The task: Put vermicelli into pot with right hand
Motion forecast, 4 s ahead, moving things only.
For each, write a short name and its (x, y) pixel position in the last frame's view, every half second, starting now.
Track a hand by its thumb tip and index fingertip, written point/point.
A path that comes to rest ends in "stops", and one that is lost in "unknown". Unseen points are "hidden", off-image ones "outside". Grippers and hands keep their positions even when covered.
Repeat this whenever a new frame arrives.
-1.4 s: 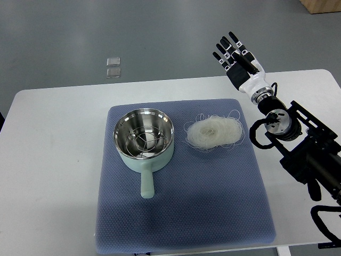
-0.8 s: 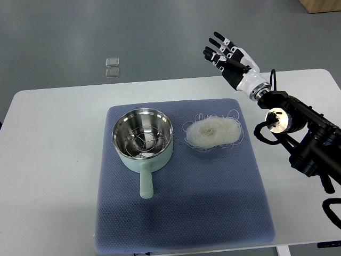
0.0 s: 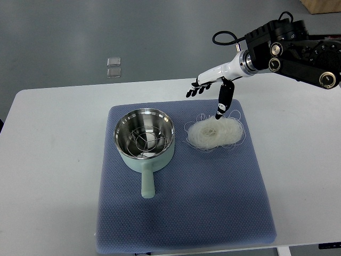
white vermicelli bundle: (215, 132) (215, 132) (215, 132) (217, 121) (223, 91) (204, 71) (129, 98) (134, 114) (137, 129)
black and white robot hand: (217, 118)/(188, 96) (212, 136)/(185, 112) (218, 145)/(194, 120) (216, 132)/(200, 108) (221, 102)/(208, 76) (200, 84)/(186, 57) (127, 110)/(110, 82) (131, 126)/(117, 98) (126, 126)/(104, 90)

